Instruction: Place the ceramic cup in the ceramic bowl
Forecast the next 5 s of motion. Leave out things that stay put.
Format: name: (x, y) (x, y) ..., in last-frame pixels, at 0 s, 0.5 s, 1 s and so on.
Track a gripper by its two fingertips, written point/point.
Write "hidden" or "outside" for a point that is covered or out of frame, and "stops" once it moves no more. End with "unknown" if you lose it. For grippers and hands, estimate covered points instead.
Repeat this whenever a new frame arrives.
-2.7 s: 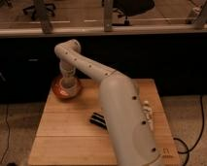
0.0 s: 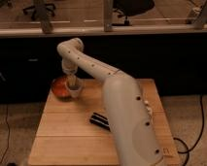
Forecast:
white ceramic cup: (74, 88) (72, 86) (70, 84) (70, 84) (68, 83) (68, 81) (68, 78) (70, 80) (71, 82) stops
robot's right gripper: (71, 87)/(65, 75) (68, 83)/(67, 80) (68, 81)/(68, 80) (68, 81)/(67, 80) (65, 80)/(65, 79) (64, 77)/(63, 76) (65, 76)/(65, 75) (68, 77)/(68, 76) (69, 80)/(68, 79) (69, 82)/(67, 78) (71, 86)/(65, 75)

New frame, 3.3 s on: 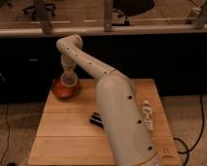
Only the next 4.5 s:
white ceramic cup: (69, 79) (71, 81) (71, 83) (70, 83) (71, 83) (73, 87) (67, 89) stops
robot's right gripper: (67, 76)/(67, 75) (68, 79)/(68, 78) (69, 80)/(68, 79) (70, 85)/(66, 76) (71, 87)/(64, 73) (71, 87)/(64, 73) (71, 87)/(65, 73) (71, 87)/(64, 73) (70, 85)/(62, 70) (70, 84)/(64, 67)

